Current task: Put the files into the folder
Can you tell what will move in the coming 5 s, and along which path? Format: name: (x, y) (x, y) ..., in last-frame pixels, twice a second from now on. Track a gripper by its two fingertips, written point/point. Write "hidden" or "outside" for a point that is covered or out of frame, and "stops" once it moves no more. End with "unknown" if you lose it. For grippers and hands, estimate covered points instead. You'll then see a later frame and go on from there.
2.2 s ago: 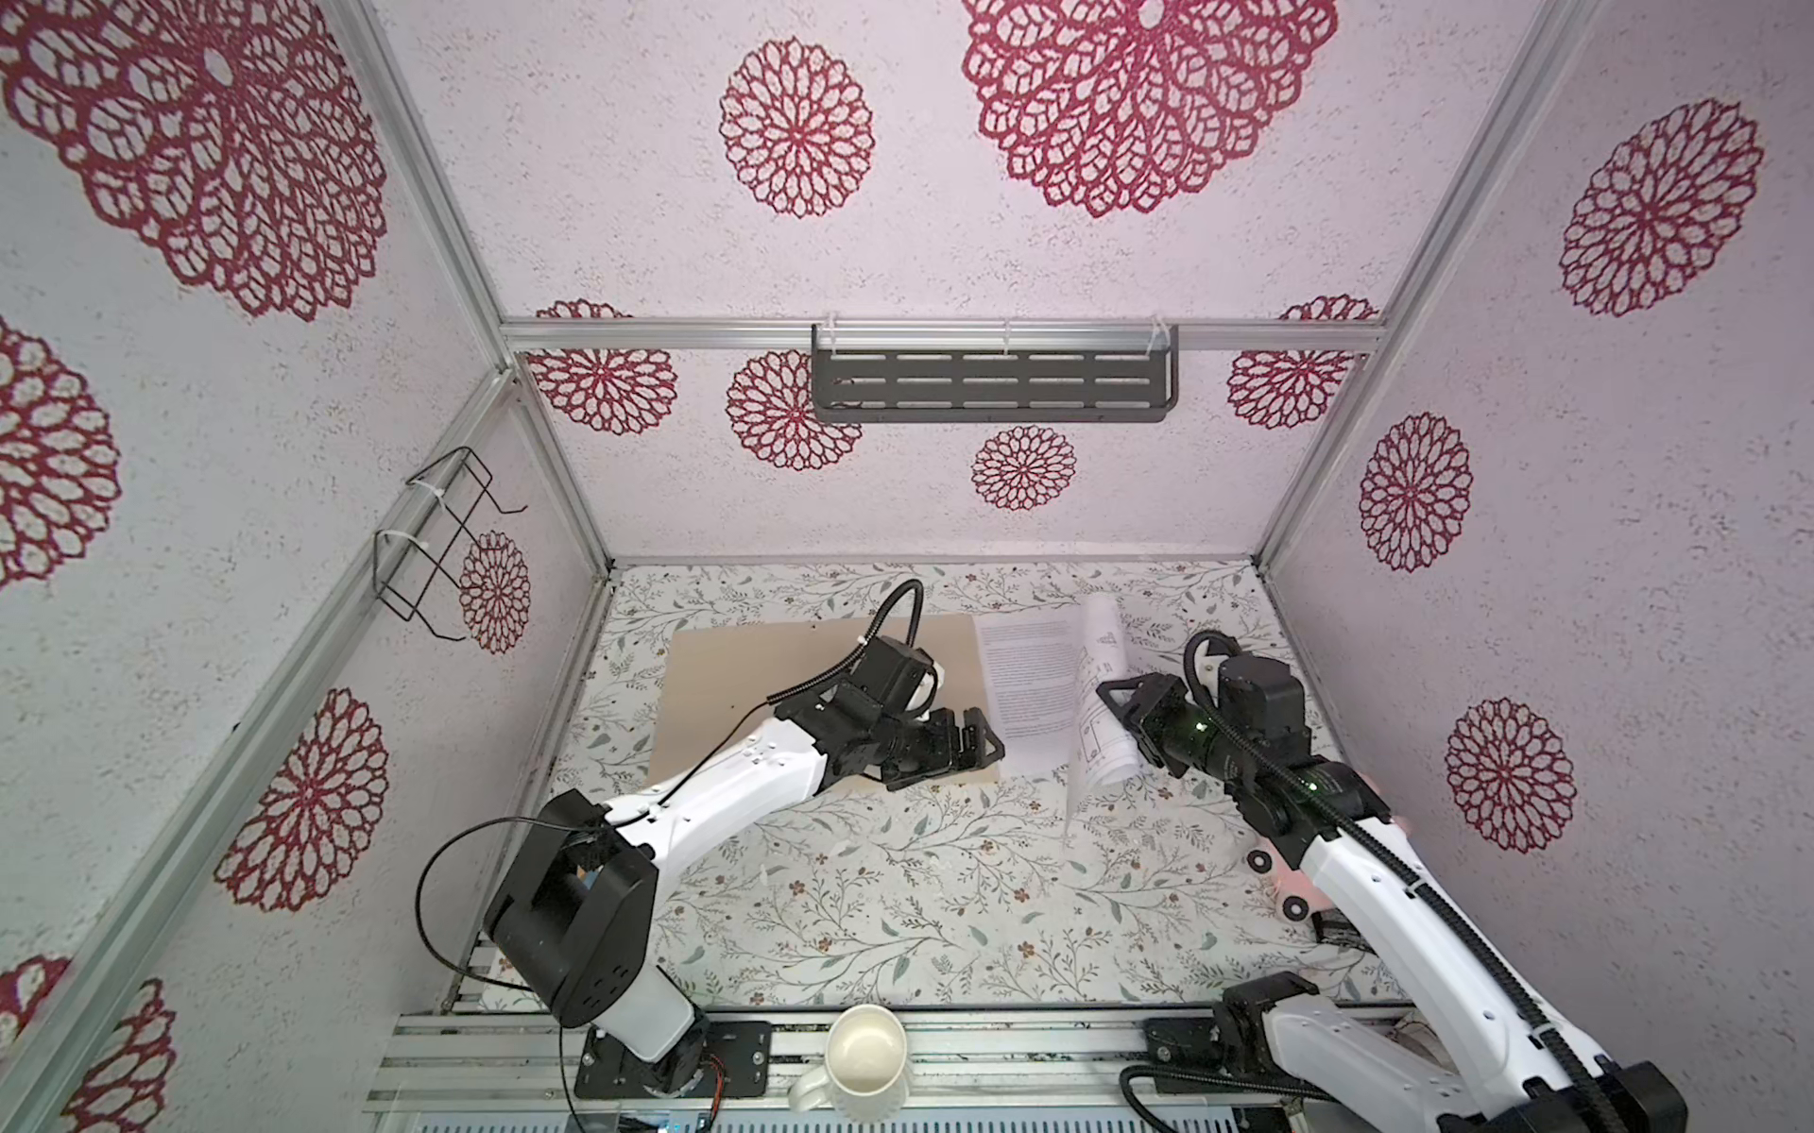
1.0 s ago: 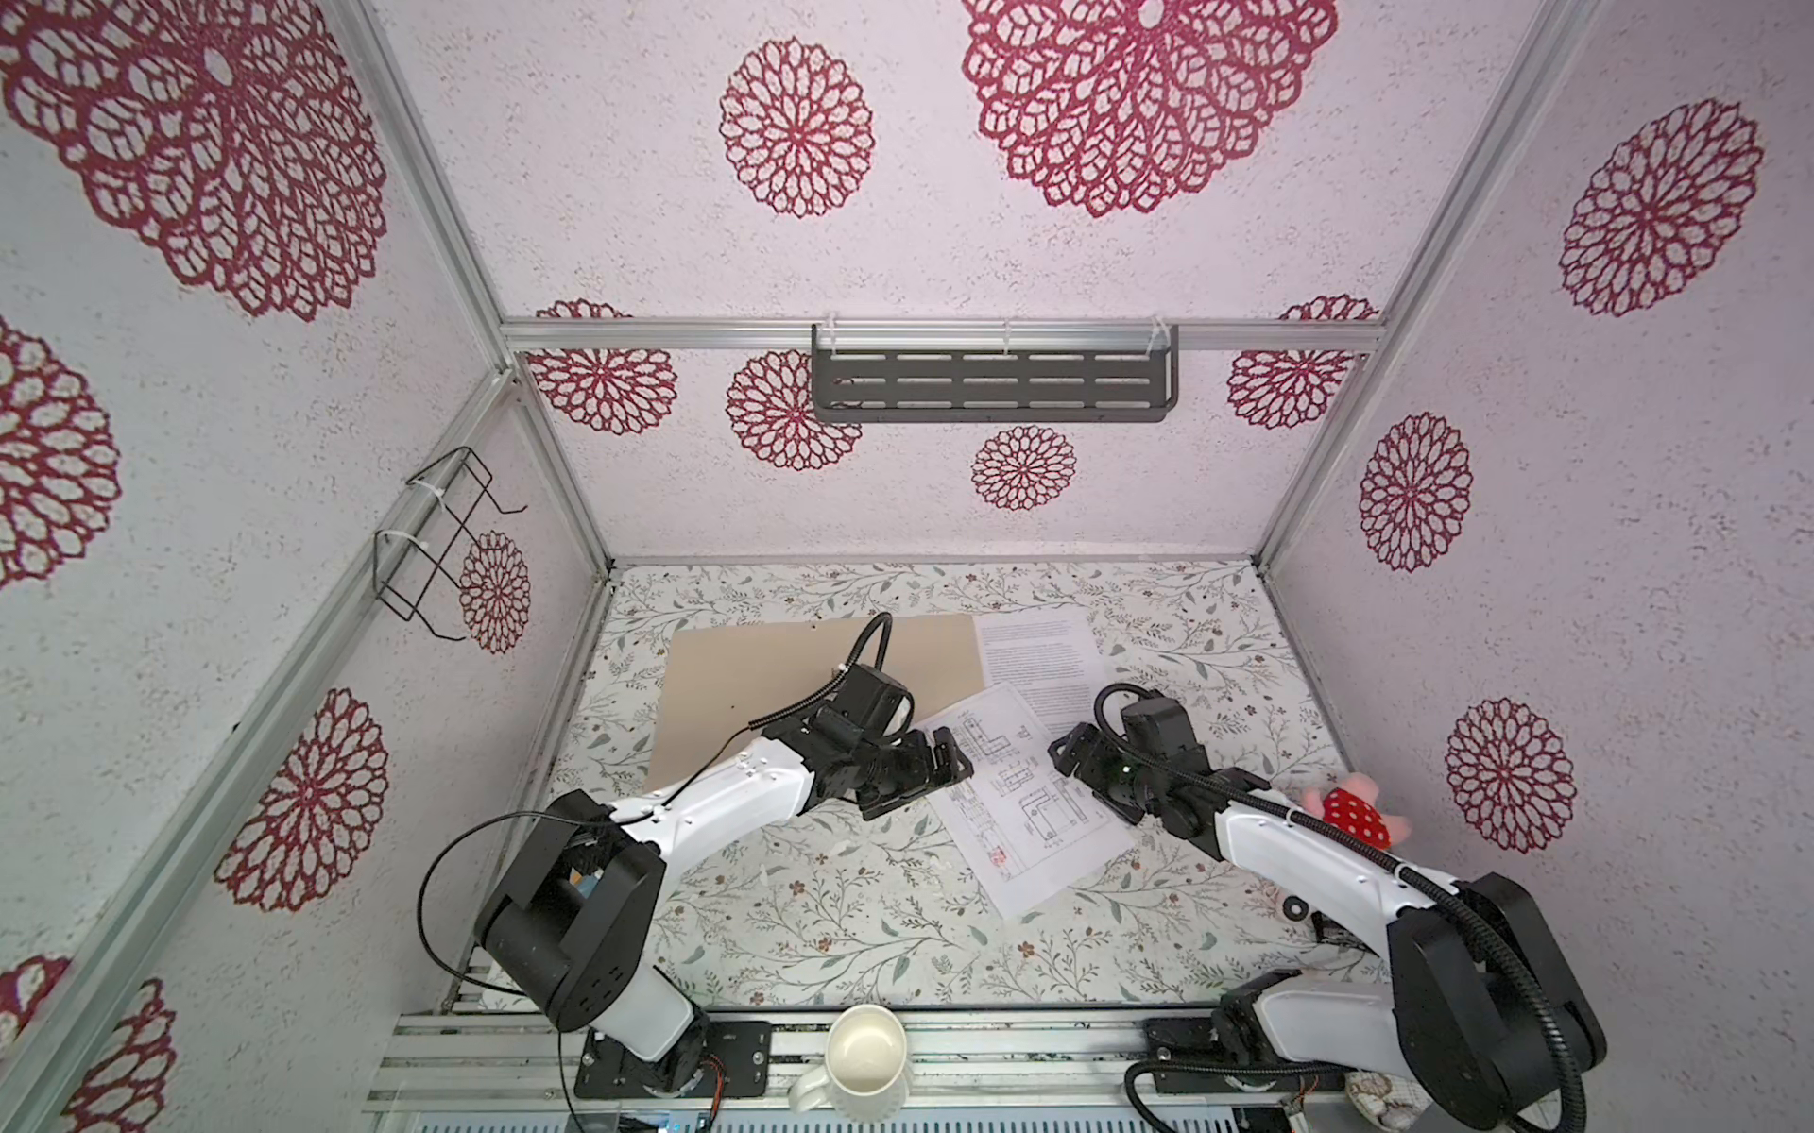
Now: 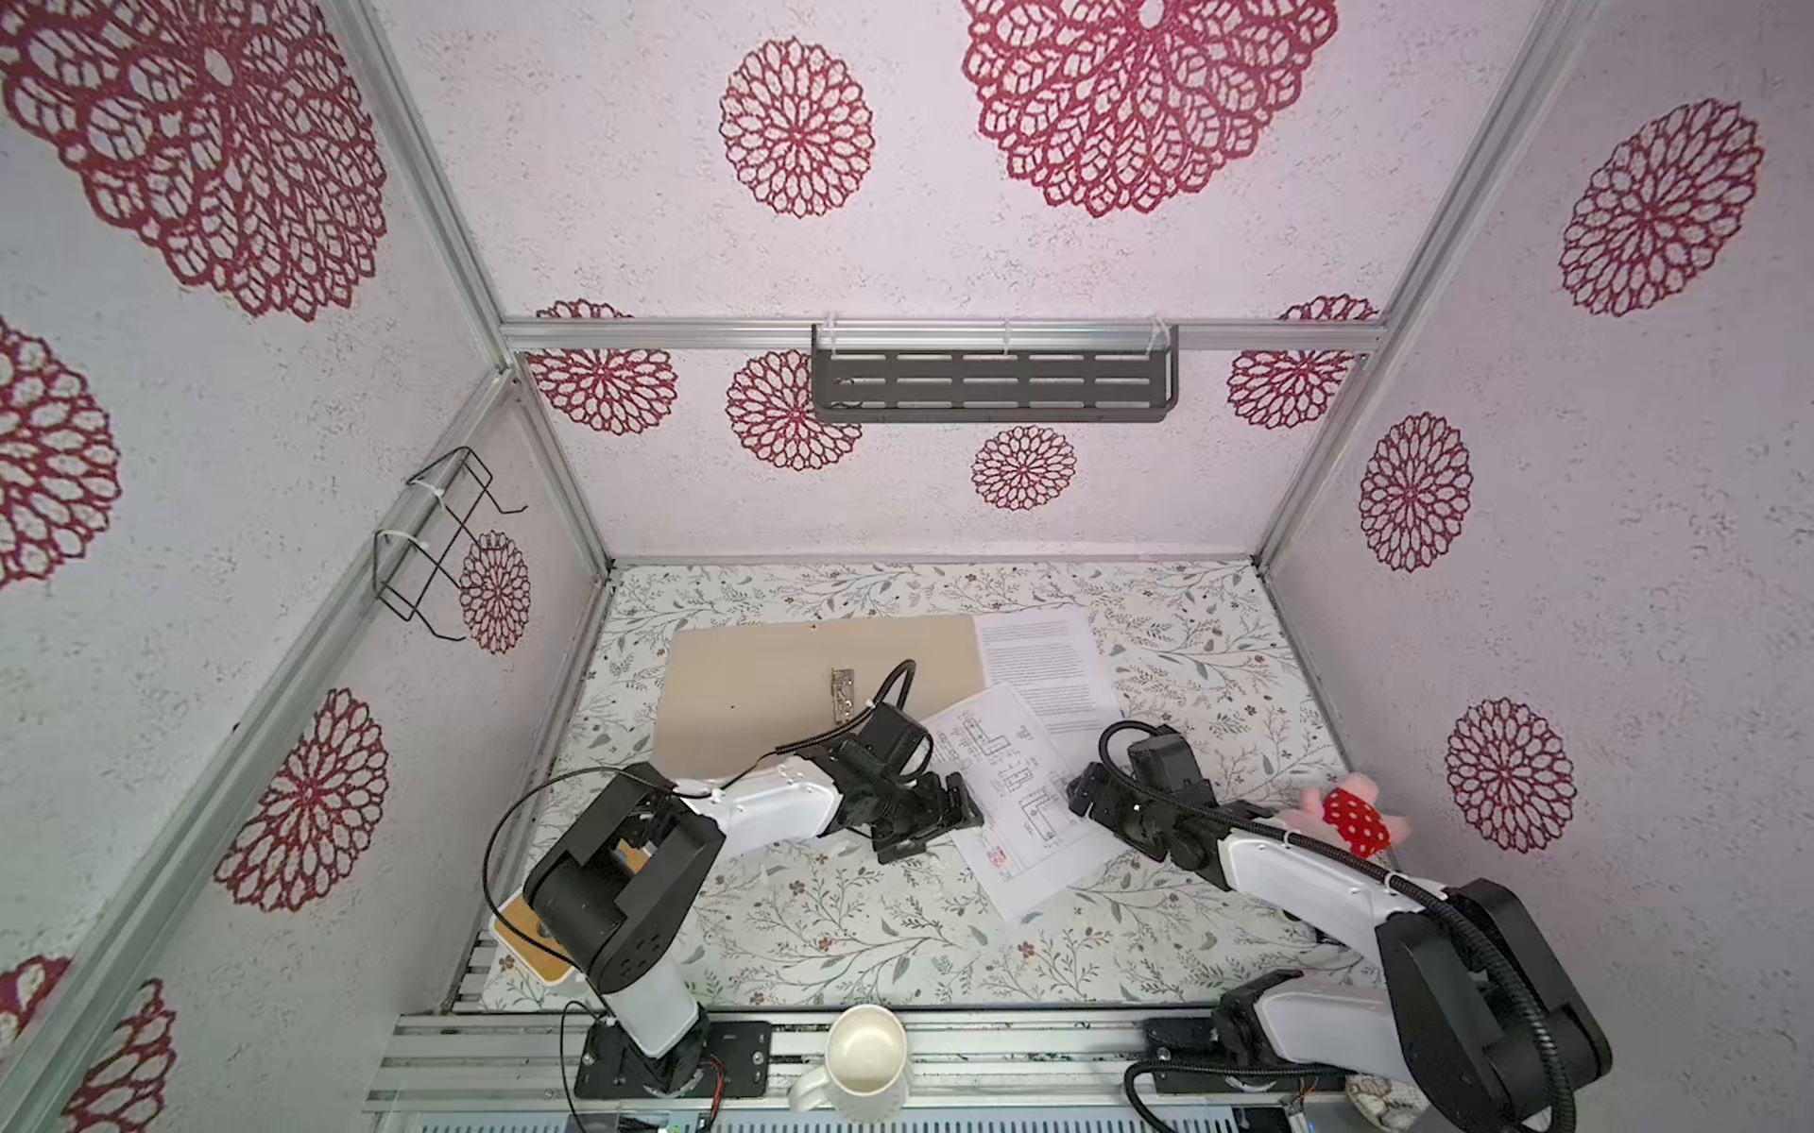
white sheet with technical drawings: (1023, 796) (1016, 798) (1012, 799) (1009, 799) (1006, 799) (1006, 799) (1009, 796) (1010, 795) (1017, 782) (1023, 769) (1025, 749)
robot's left gripper: (928, 848)/(983, 822) (931, 860)/(980, 832) (941, 861)/(981, 832) (949, 857)/(980, 829) (948, 852)/(978, 824) (950, 845)/(978, 817) (958, 832)/(980, 807) (963, 831)/(974, 819) (977, 810)/(979, 808) (995, 779)/(996, 778) (1006, 750)/(1007, 749)
robot's right gripper: (1070, 790)/(1122, 822) (1077, 797)/(1123, 833) (1083, 803)/(1121, 840) (1081, 805)/(1117, 841) (1080, 805)/(1115, 841) (1081, 807)/(1114, 843) (1081, 807)/(1113, 843) (1080, 808)/(1113, 844) (1082, 817)/(1124, 852) (1061, 750)/(1117, 766) (1006, 768)/(1065, 764)

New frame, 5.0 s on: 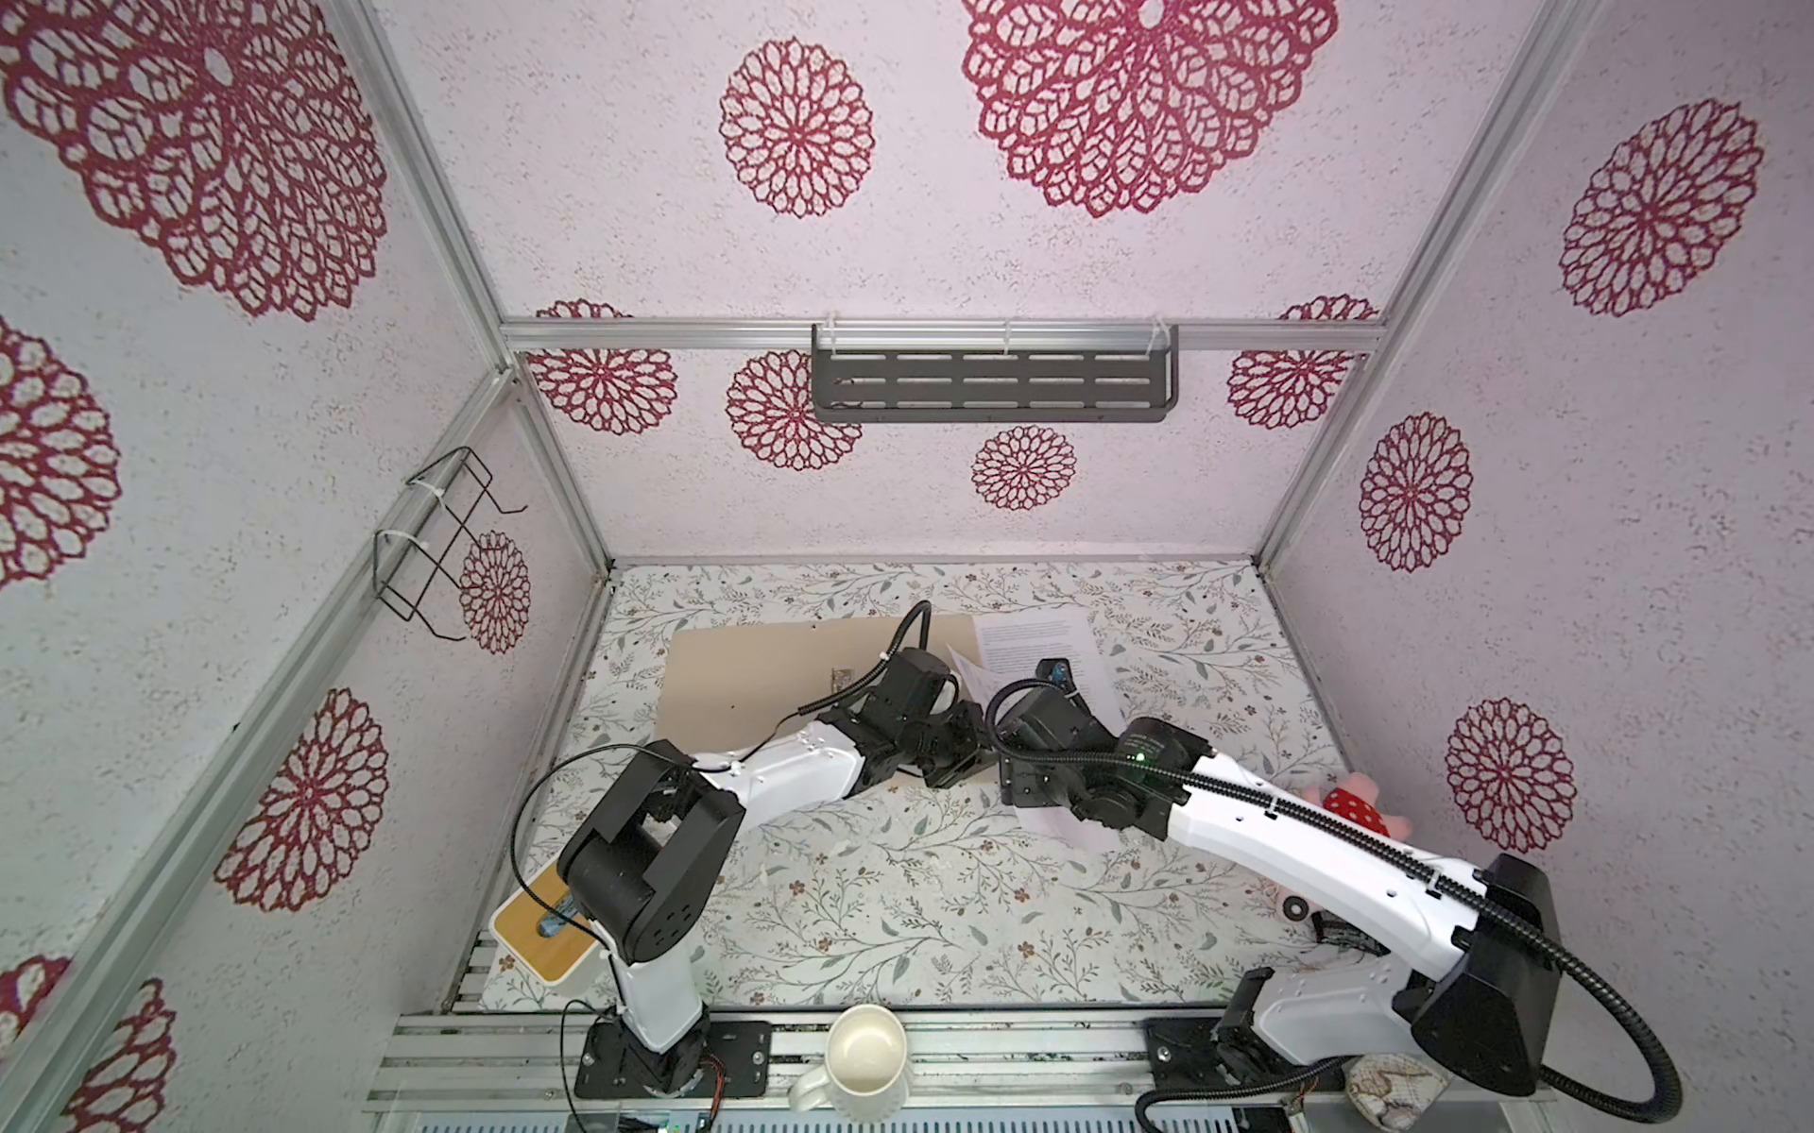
white sheet with technical drawings: (1026, 751) (1006, 734) (1001, 731) (1001, 731) (1001, 731) (978, 711) (912, 652) (908, 615) (1016, 603) (1057, 603) (1037, 602)
tan folder with metal clip: (822, 705) (822, 705) (822, 705) (822, 705) (822, 705) (822, 705) (822, 705) (822, 705) (831, 710) (859, 721) (883, 728)
robot's left gripper: (1006, 753)/(1008, 752) (1007, 735)/(1008, 734) (1010, 737)/(1011, 736) (1014, 736)/(1014, 735) (1010, 739)/(1019, 731) (941, 709)/(979, 666) (757, 710)/(802, 666) (784, 682)/(827, 646) (829, 687)/(871, 656) (871, 712)/(912, 677) (890, 710)/(925, 663)
robot's right gripper: (1008, 765)/(1067, 763) (995, 794)/(1047, 785) (1001, 787)/(1034, 780) (1012, 783)/(1029, 779) (1027, 782)/(1030, 781) (1000, 750)/(1003, 750) (837, 640)/(839, 640) (940, 558)/(941, 558) (1024, 575)/(1025, 575) (1070, 560)/(1072, 561) (1065, 558)/(1066, 559)

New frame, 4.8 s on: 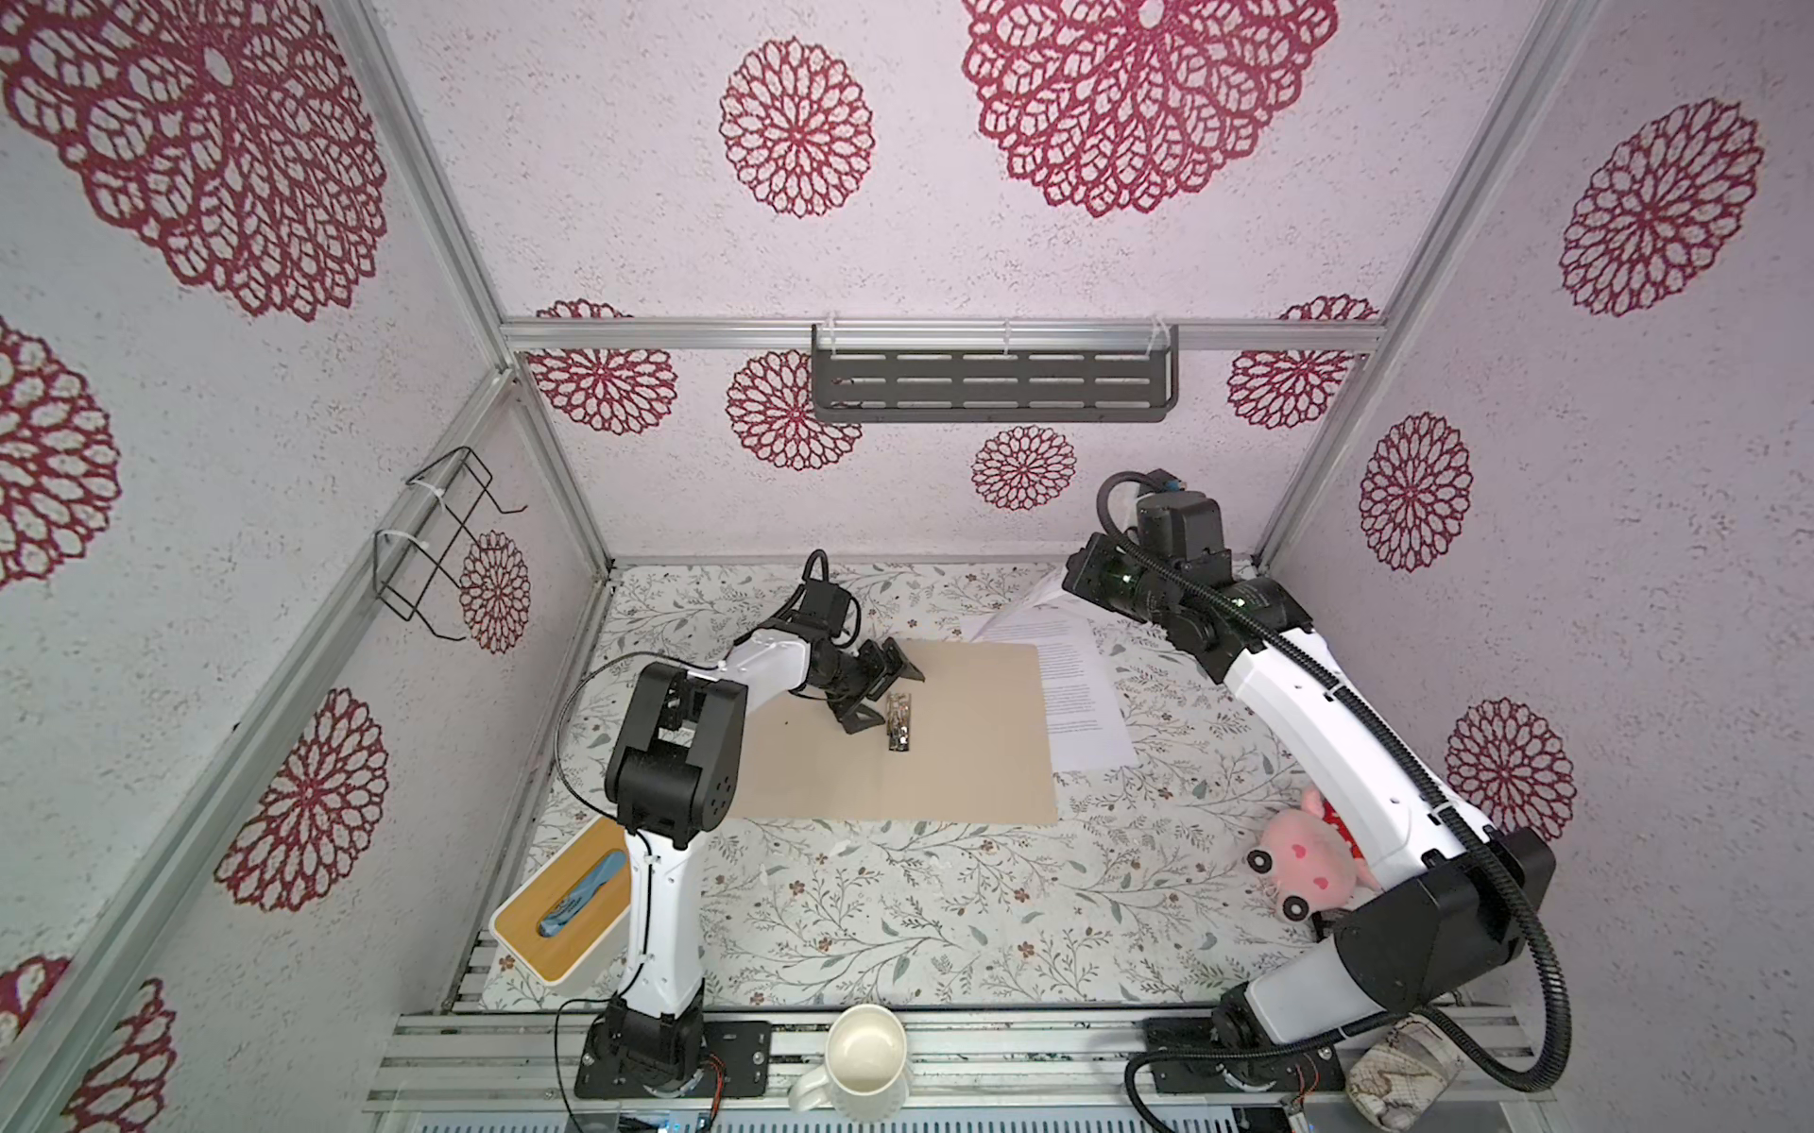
white sheet with technical drawings: (1052, 603) (1015, 600) (927, 569) (858, 626) (846, 645) (848, 639) (836, 632) (813, 617) (796, 614) (787, 622) (795, 632)
robot's left gripper: (887, 719)/(924, 677) (838, 656)/(868, 603) (725, 701)/(764, 651) (709, 761)/(751, 711) (733, 770)/(766, 717) (741, 751)/(775, 700) (742, 748)/(776, 696) (742, 768)/(773, 714) (736, 770)/(762, 713) stops
robot's right gripper: (1072, 560)/(1074, 561) (1007, 545)/(1009, 546) (913, 511)/(915, 512) (867, 549)/(868, 550) (894, 671)/(896, 672) (895, 643)/(897, 643) (884, 656)/(886, 655) (863, 647)/(864, 646) (849, 656)/(850, 655) (847, 665)/(848, 664) (848, 677)/(849, 676)

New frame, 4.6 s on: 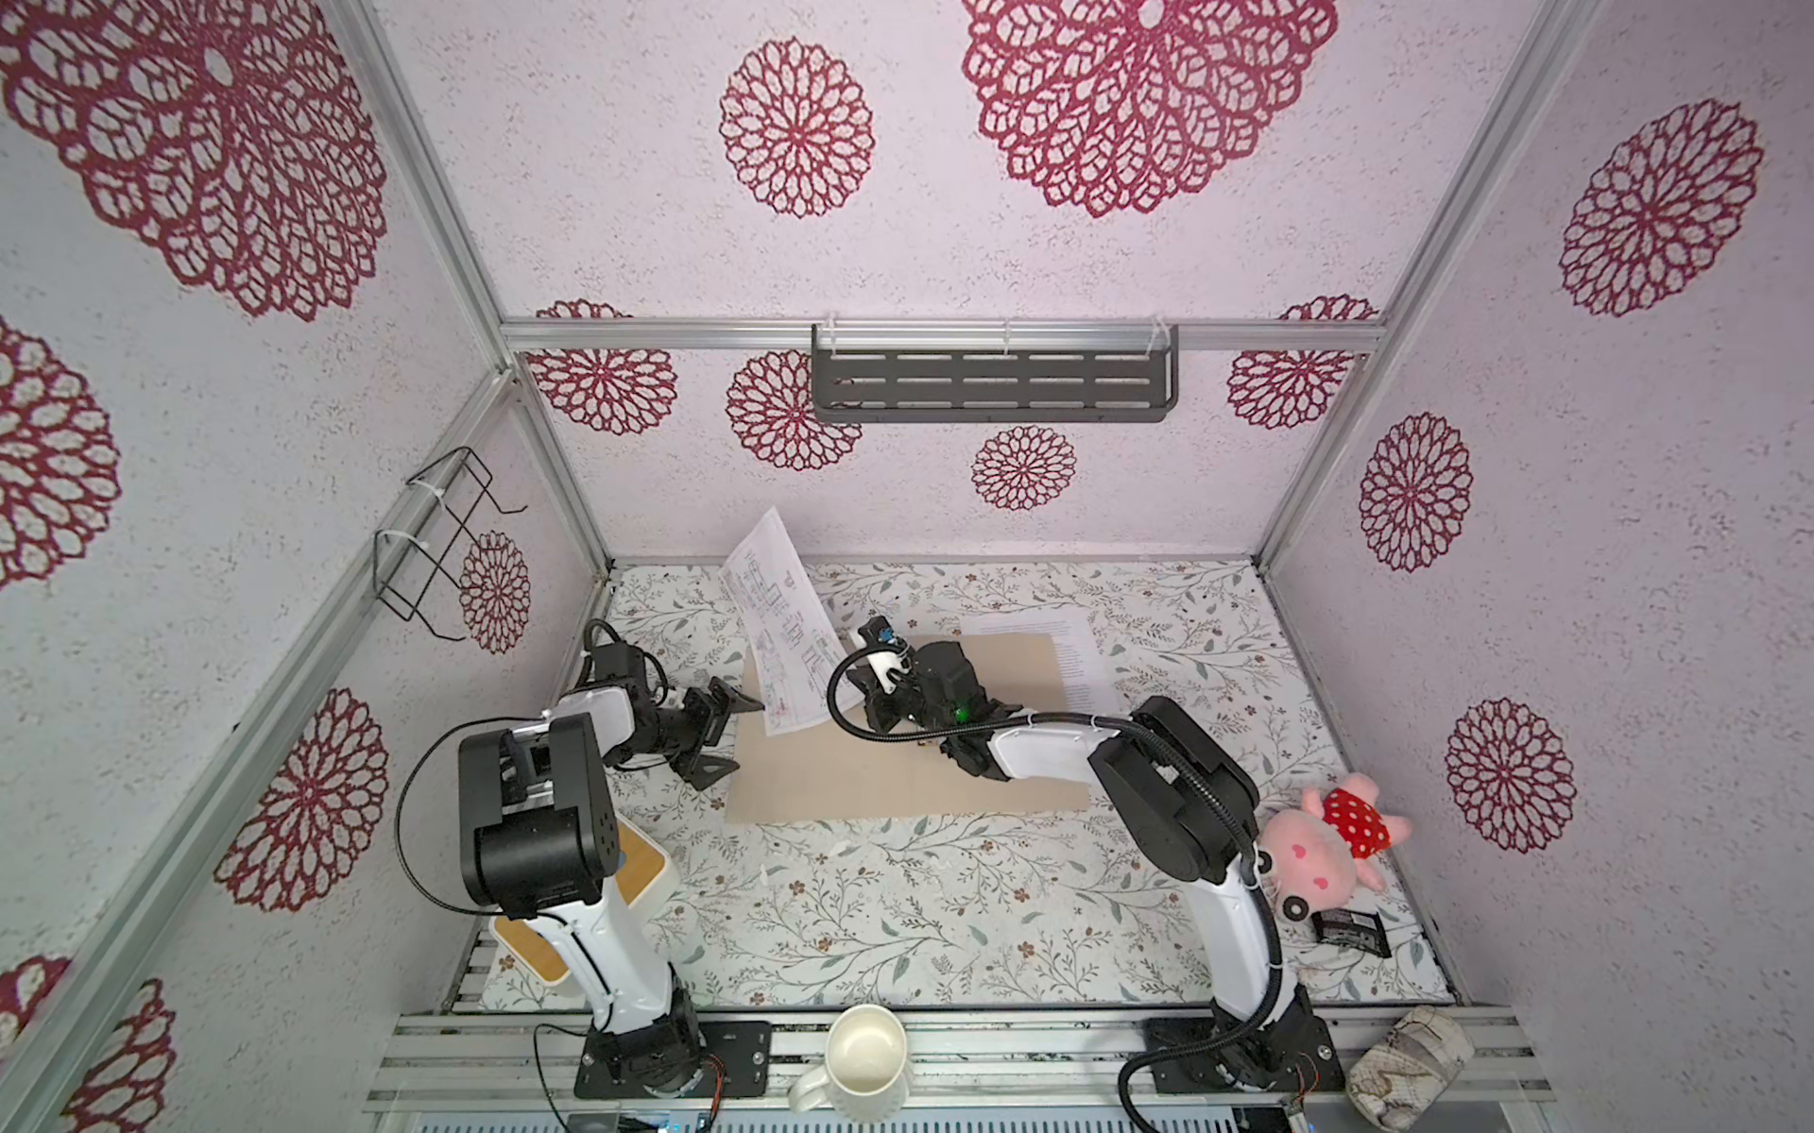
white sheet with technical drawings: (785, 623) (798, 635) (811, 646) (819, 654) (828, 660) stops
robot's left gripper: (738, 763)/(762, 706) (740, 756)/(762, 699) (743, 750)/(764, 694) (769, 719)/(792, 666) (785, 717)/(807, 666) (789, 711)/(810, 660) (786, 715)/(812, 668) stops
robot's right gripper: (849, 672)/(850, 670) (847, 676)/(848, 675) (856, 694)/(857, 693) (861, 699)/(862, 698) (864, 700)/(866, 699) (866, 699)/(868, 698) (867, 697)/(872, 696) (869, 693)/(892, 692) (875, 679)/(901, 684) (877, 657)/(899, 665) (869, 641)/(888, 649)

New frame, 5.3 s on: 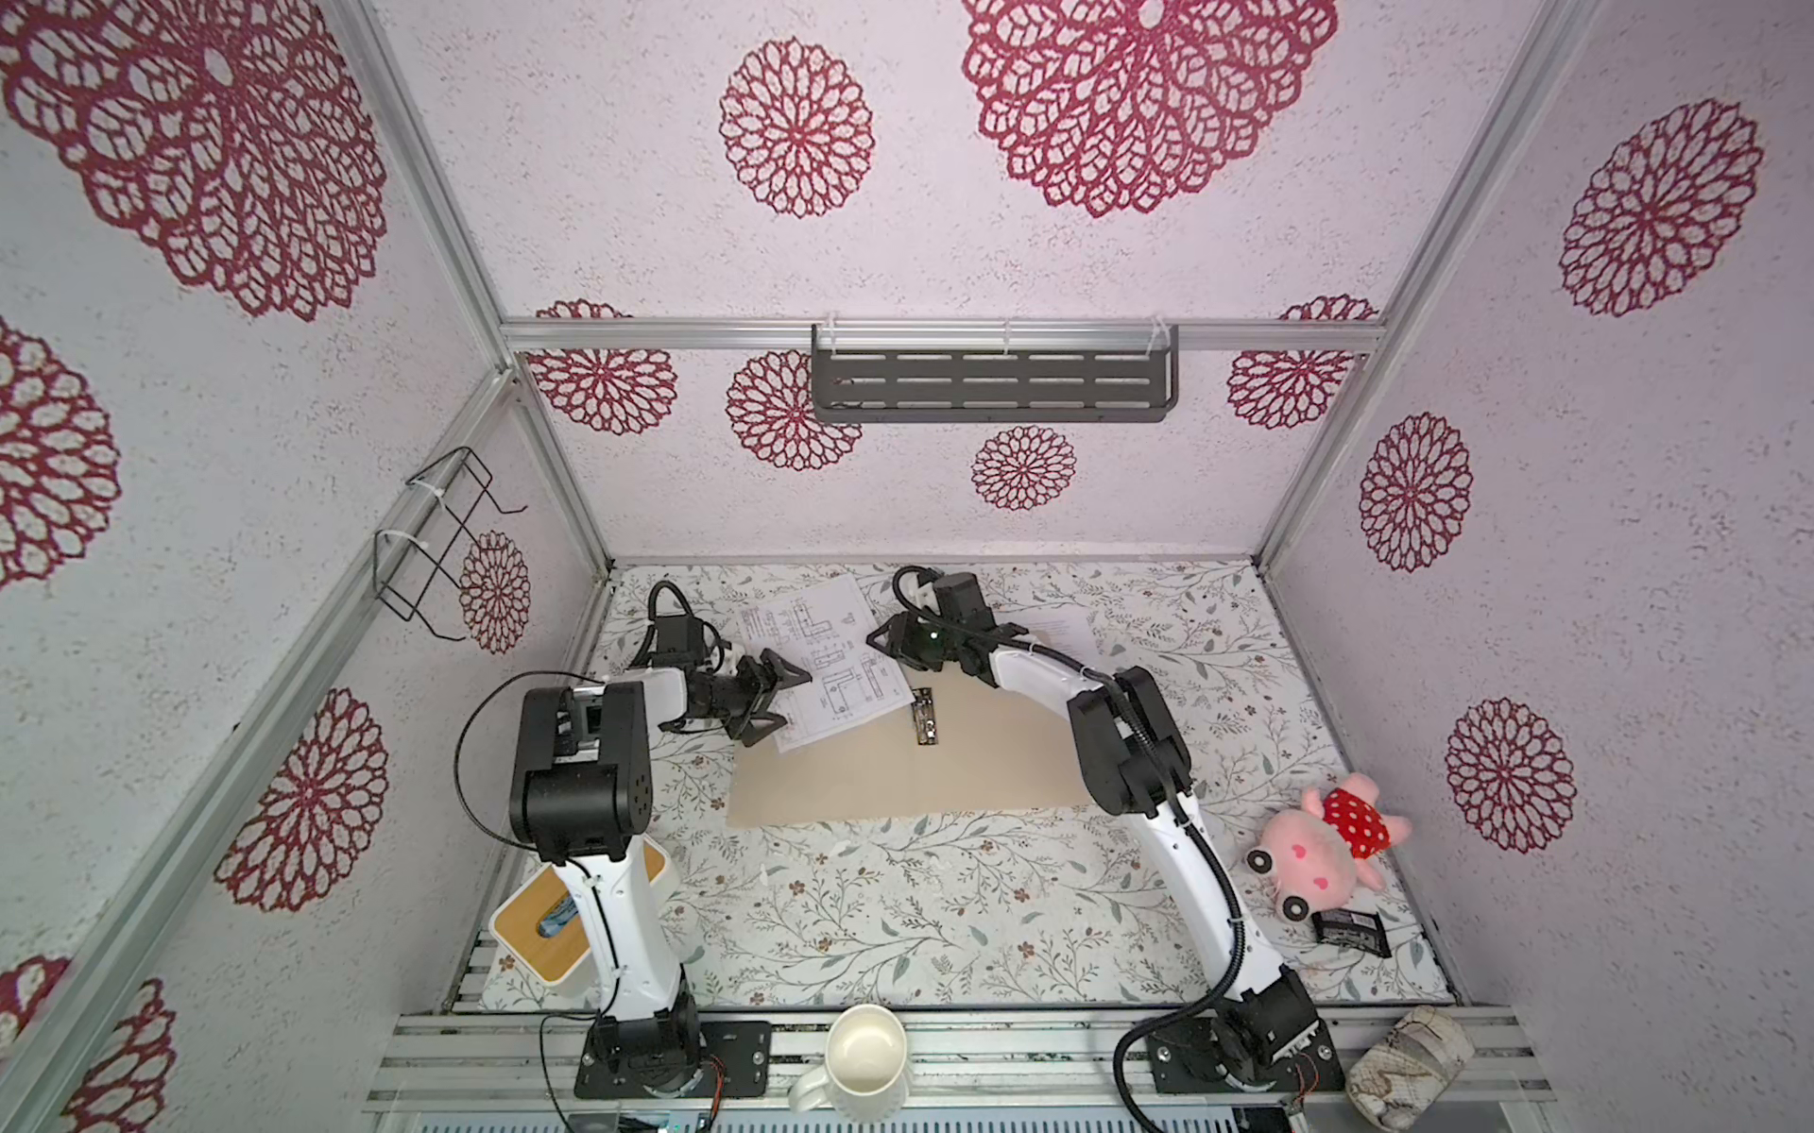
white sheet with technical drawings: (822, 666) (820, 666) (822, 666) (828, 667) (829, 670) (819, 672) (816, 679) (819, 689) (819, 697) stops
robot's left gripper: (786, 721)/(810, 680) (787, 721)/(810, 680) (788, 722)/(811, 681) (787, 722)/(810, 680) (750, 702)/(774, 652) (734, 743)/(759, 690) stops
robot's right gripper: (869, 635)/(884, 643) (866, 637)/(879, 644) (866, 639)/(870, 642) (871, 645)/(872, 645) (870, 634)/(871, 635) (855, 658)/(856, 659) (854, 649)/(856, 649) (848, 675)/(849, 676) (853, 681)/(854, 681) (855, 693)/(857, 693) (855, 705)/(868, 707)

